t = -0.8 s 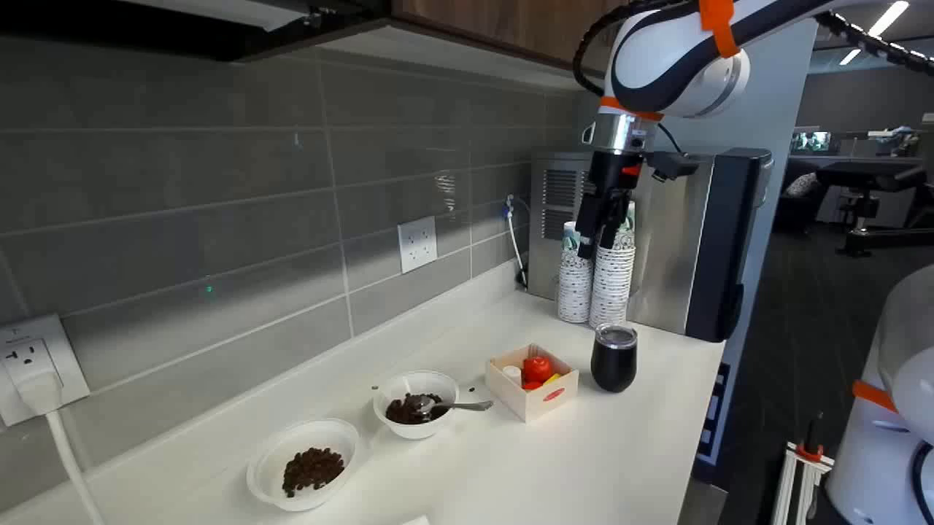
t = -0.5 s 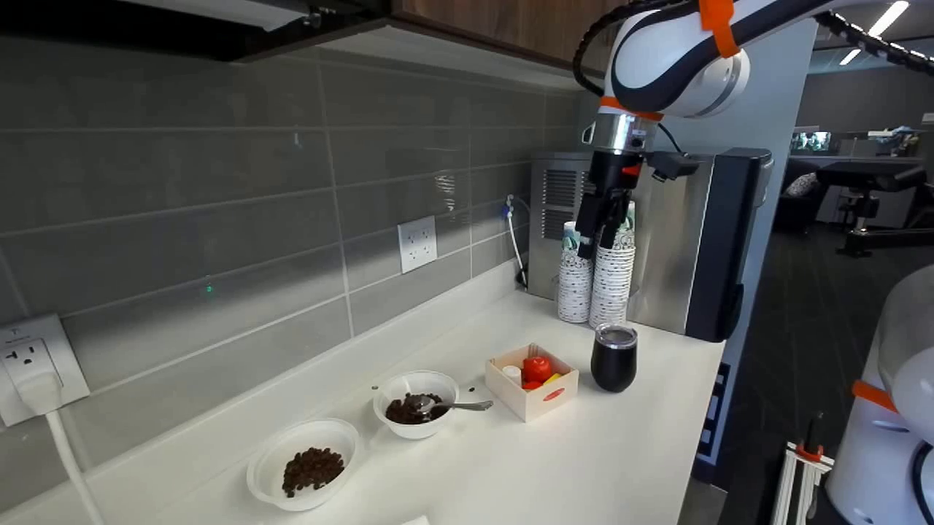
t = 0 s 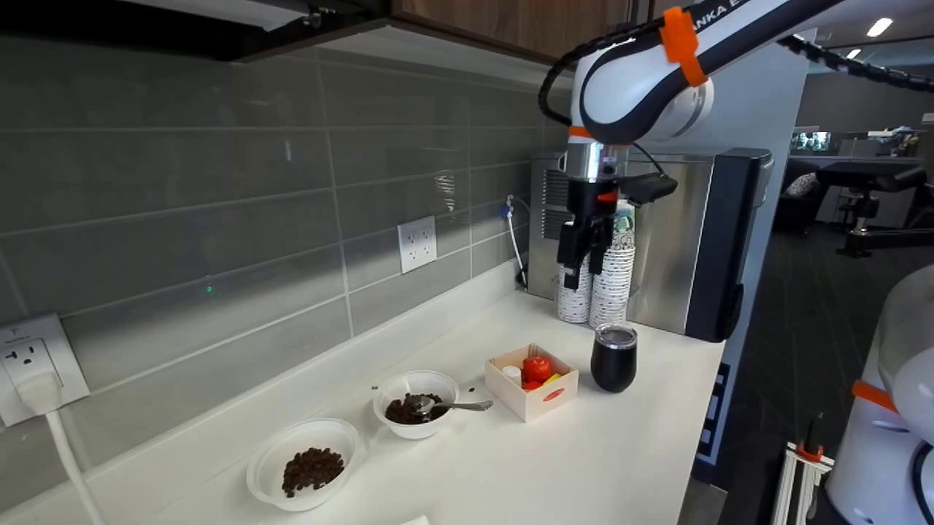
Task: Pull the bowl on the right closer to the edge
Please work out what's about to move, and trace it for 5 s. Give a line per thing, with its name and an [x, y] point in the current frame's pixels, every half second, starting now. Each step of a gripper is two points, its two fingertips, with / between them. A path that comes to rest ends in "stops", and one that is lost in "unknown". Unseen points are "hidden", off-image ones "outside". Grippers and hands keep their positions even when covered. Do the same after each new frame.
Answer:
metal spoon: [450, 404] [450, 404] [450, 404] [450, 404] [450, 404] [450, 404] [450, 404] [442, 402] [428, 399] [418, 400] [429, 416]
gripper: [594, 274]/[573, 289] [565, 326]/[534, 347] [532, 343]/[495, 361] [504, 358]/[464, 377] [502, 370]/[461, 387] [481, 377]/[439, 391] [469, 385]/[432, 396] [457, 389]/[442, 393] [444, 385]/[441, 386] [444, 386]/[442, 387] [456, 400]/[453, 401]

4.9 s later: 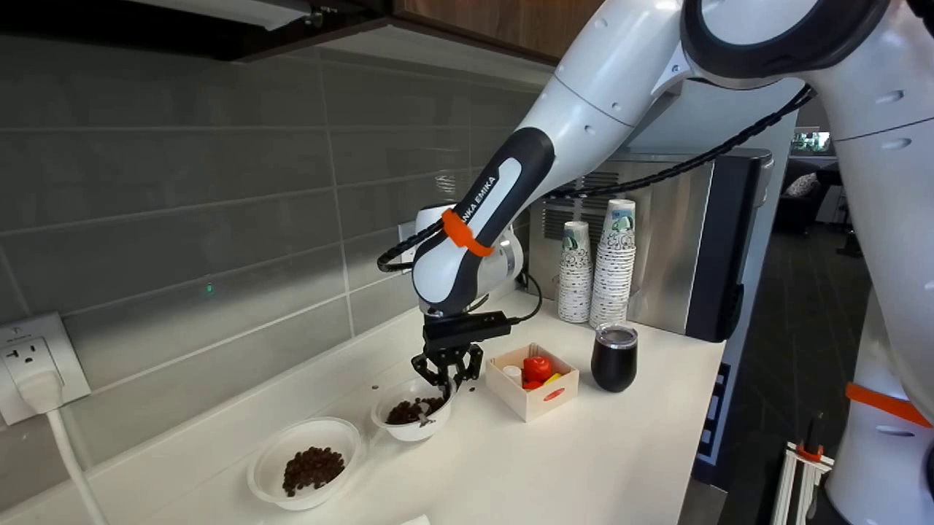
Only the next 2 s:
white bowl of coffee beans: [413, 408] [452, 427] [491, 445] [519, 459] [535, 463]
metal spoon: [423, 413] [464, 435] [504, 458] [516, 482] [522, 484]
gripper: [452, 398]/[449, 399] [494, 415]/[490, 416] [532, 430]/[529, 431] [562, 441]/[556, 444] [603, 446]/[571, 468]

